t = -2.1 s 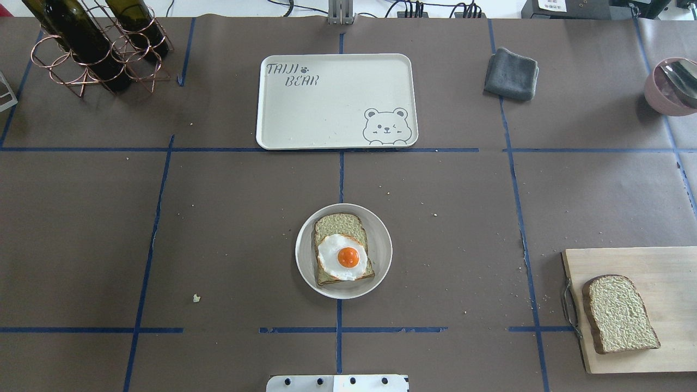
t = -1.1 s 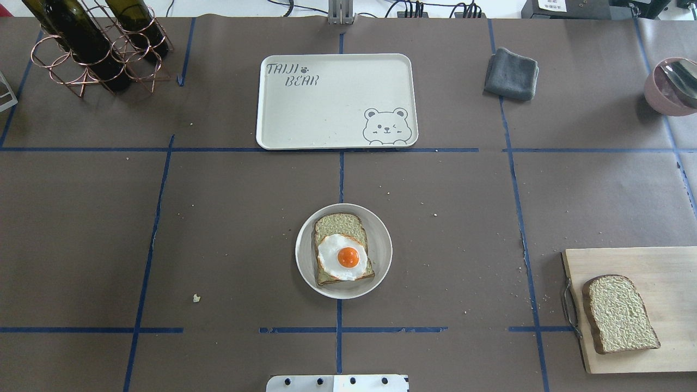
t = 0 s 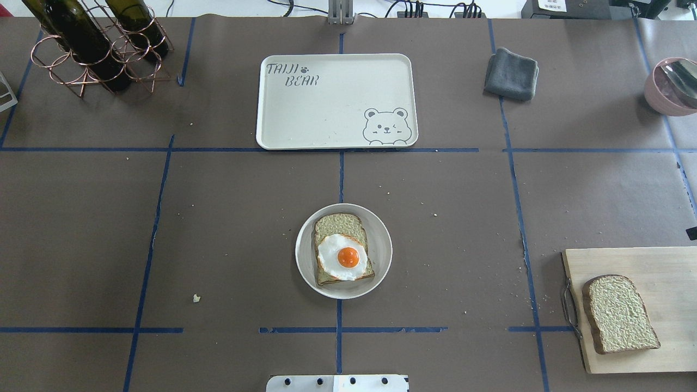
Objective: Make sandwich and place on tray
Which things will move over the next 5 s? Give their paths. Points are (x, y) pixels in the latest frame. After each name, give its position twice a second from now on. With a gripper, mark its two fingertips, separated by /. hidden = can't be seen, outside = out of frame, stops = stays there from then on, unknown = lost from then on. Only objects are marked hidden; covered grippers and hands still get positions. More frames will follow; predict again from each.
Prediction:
slice of bread: (620, 315) (620, 315) (620, 315) (619, 315) (618, 315) (615, 317) (608, 306) (576, 281) (467, 244) (375, 242) (347, 249)
robot's right gripper: (688, 236)/outside (648, 279)/(682, 277) (628, 298)/(659, 296) (623, 303)/(647, 302) (634, 306)/(639, 306) (638, 311)/(639, 311) (641, 308)/(642, 308) (609, 276)/(610, 276) (491, 226)/(491, 226) (389, 236)/(390, 237) (371, 243)/(372, 243)

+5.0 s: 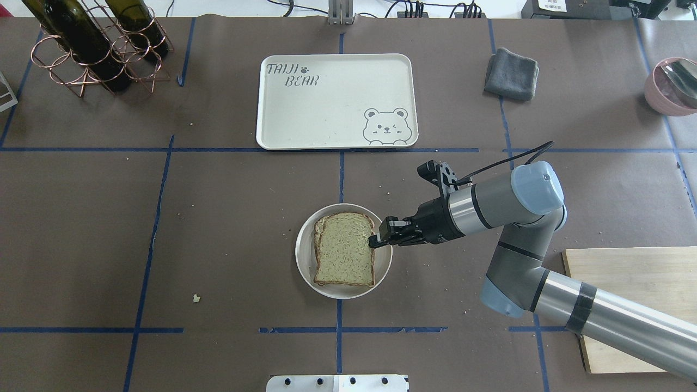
robot's left gripper: outside outside outside outside (21, 173)/(54, 173) (174, 234)/(207, 224) (262, 265)/(283, 258) (282, 274)/(301, 268) (290, 273)/(306, 268) (295, 269)/(307, 265) (296, 264)/(305, 262)
robot's right gripper: (371, 243)/(372, 243) (370, 242)/(371, 242) (358, 235)/(372, 237) (373, 215)/(400, 221) (445, 167)/(473, 181) (498, 152)/(525, 170) (507, 156)/(534, 174) (508, 158)/(535, 176) stops

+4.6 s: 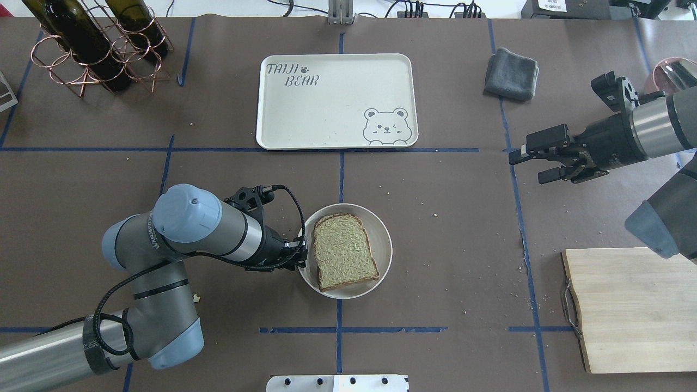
slice of bread: (345, 253) (343, 252) (343, 252) (342, 232) (337, 190) (338, 138) (340, 93) (347, 100) (352, 105) stops
round white plate: (343, 250) (343, 250) (344, 250) (342, 231) (338, 191) (337, 140) (337, 97) (345, 102) (350, 107) stops
bread slice with fried egg: (343, 249) (342, 249) (343, 249) (341, 230) (337, 190) (338, 141) (340, 99) (347, 105) stops
robot's left gripper: (295, 268)/(306, 264) (297, 264)/(305, 262) (300, 264)/(306, 262) (306, 258)/(308, 257) (294, 202)/(295, 200) (290, 136)/(291, 134) (305, 121)/(307, 120) (316, 129)/(317, 127) (317, 134)/(321, 129) (295, 139)/(309, 127) (204, 157)/(221, 151)
robot's right gripper: (510, 161)/(537, 178) (511, 162)/(538, 180) (513, 163)/(539, 181) (513, 163)/(540, 181) (522, 168)/(548, 186) (529, 171)/(555, 188) (530, 172)/(556, 189) (529, 172)/(556, 190) (530, 173)/(556, 190) (534, 167)/(561, 186) (566, 152)/(597, 171)

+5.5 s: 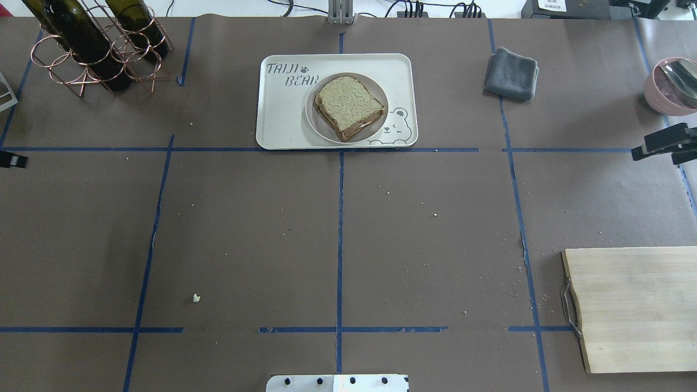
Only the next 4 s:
robot's left gripper: (17, 161)/(36, 165) outside outside outside outside outside stops
robot's right gripper: (633, 157)/(670, 161) outside outside outside outside stops

